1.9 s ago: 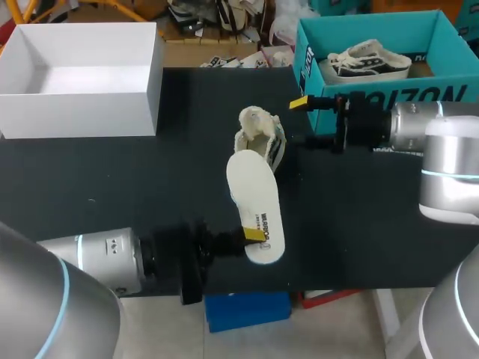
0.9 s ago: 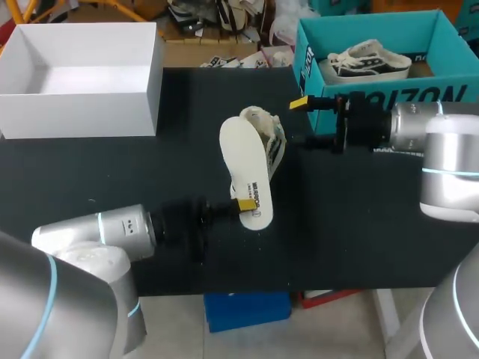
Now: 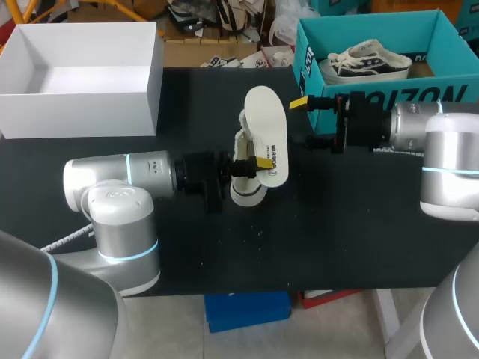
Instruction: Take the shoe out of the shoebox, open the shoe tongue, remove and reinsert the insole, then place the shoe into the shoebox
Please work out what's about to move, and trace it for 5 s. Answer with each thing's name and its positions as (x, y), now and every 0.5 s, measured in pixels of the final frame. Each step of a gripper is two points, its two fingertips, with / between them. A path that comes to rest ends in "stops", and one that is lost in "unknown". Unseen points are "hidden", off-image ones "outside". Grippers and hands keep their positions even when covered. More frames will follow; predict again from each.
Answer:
robot's left gripper: (274, 161)/(274, 163) (274, 160)/(274, 161) (274, 160)/(274, 161) (274, 160)/(273, 161) (274, 160)/(273, 161) (274, 160)/(273, 161) (268, 151)/(261, 158) (261, 137)/(237, 149) (263, 138)/(230, 149) (276, 141)/(238, 154) (282, 144)/(239, 149)
robot's right gripper: (289, 107)/(290, 136) (277, 114)/(279, 138) (278, 121)/(278, 135) (276, 115)/(277, 126) (270, 119)/(271, 129) (269, 130)/(269, 131) stops

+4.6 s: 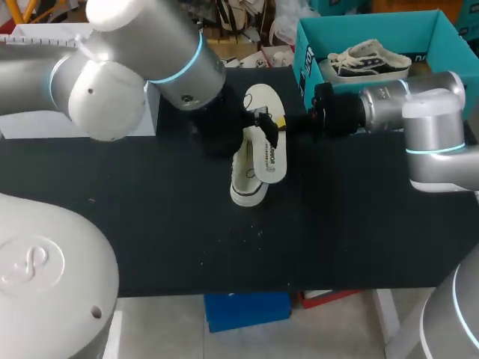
robot's left gripper: (277, 141)/(238, 152) (285, 144)/(242, 148) (295, 143)/(252, 145) (291, 122)/(250, 124) (284, 102)/(245, 105) (280, 84)/(241, 87) (282, 75)/(244, 78) (291, 87)/(253, 90) (293, 119)/(252, 122) (297, 138)/(256, 146) (282, 140)/(247, 153)

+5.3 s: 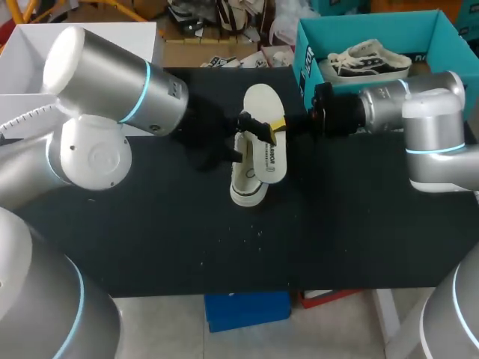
white insole: (266, 132) (266, 132) (266, 132) (266, 132) (266, 132) (267, 132) (269, 131) (267, 139) (253, 157) (248, 162) (240, 167)
robot's left gripper: (278, 139)/(248, 155) (272, 127)/(252, 146) (261, 129)/(253, 151) (253, 127)/(254, 149) (262, 124)/(262, 133) (267, 131)/(267, 132) (269, 129)/(269, 131) (268, 135)/(268, 137) (251, 156)/(251, 157) (247, 159)/(247, 160) (240, 170)/(239, 171)
robot's right gripper: (268, 130)/(268, 131) (268, 130)/(268, 131) (268, 130)/(268, 131) (268, 130)/(268, 131) (268, 130)/(268, 131) (268, 130)/(269, 131) (270, 129)/(270, 130) (272, 127)/(274, 136) (300, 128)/(308, 151) (313, 133)/(324, 157) (322, 138)/(332, 165)

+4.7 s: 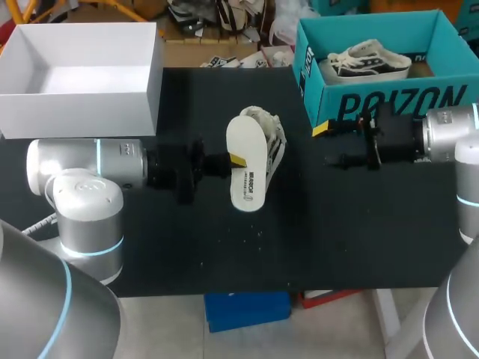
white insole: (247, 162) (236, 171) (231, 176) (231, 177) (231, 176) (232, 176) (231, 180) (228, 181) (222, 179) (231, 175) (239, 170)
robot's left gripper: (247, 159)/(247, 160) (233, 169)/(233, 171) (231, 171)/(230, 173) (230, 173)/(230, 175) (232, 172)/(231, 174) (232, 172)/(231, 174) (232, 176)/(231, 178) (232, 180)/(231, 181) (222, 175)/(221, 176) (233, 168)/(231, 169) (240, 166)/(239, 166)
robot's right gripper: (313, 133)/(324, 157) (332, 144)/(342, 171) (340, 158)/(356, 176) (338, 165)/(358, 173) (336, 177)/(362, 172) (345, 187)/(377, 176) stops

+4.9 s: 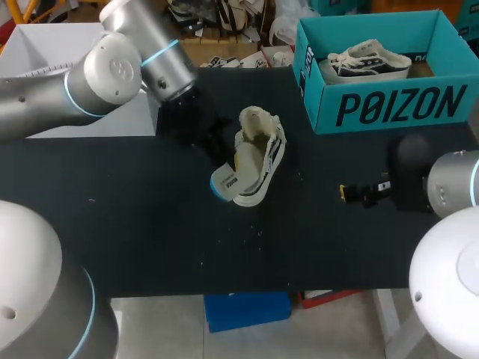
white insole: (238, 171) (242, 166) (246, 161) (244, 165) (243, 167) (247, 164) (246, 164) (245, 163) (248, 159) (248, 159) (245, 163)
robot's left gripper: (239, 166)/(237, 167) (243, 165)/(242, 165) (248, 156)/(246, 157) (257, 154)/(240, 163) (250, 167)/(224, 175) (241, 171)/(239, 171) (239, 172)/(237, 173) (239, 169)/(237, 170) (241, 165)/(239, 166) (247, 161)/(245, 163) (237, 167)/(236, 169)

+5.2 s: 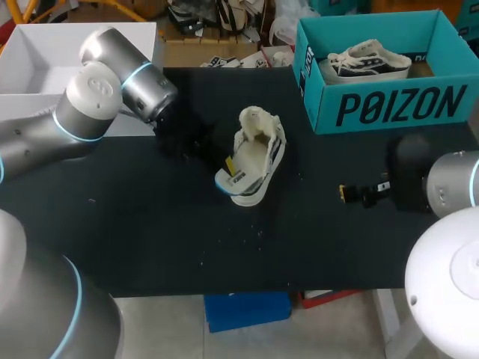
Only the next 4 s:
white insole: (243, 165) (245, 164) (246, 163) (248, 162) (251, 159) stops
robot's left gripper: (236, 170)/(235, 172) (240, 168)/(239, 169) (246, 165)/(243, 168) (250, 162)/(230, 175) (242, 176)/(239, 177) (244, 169)/(242, 170) (248, 167)/(246, 168) (245, 156)/(227, 168) (237, 169)/(231, 170)

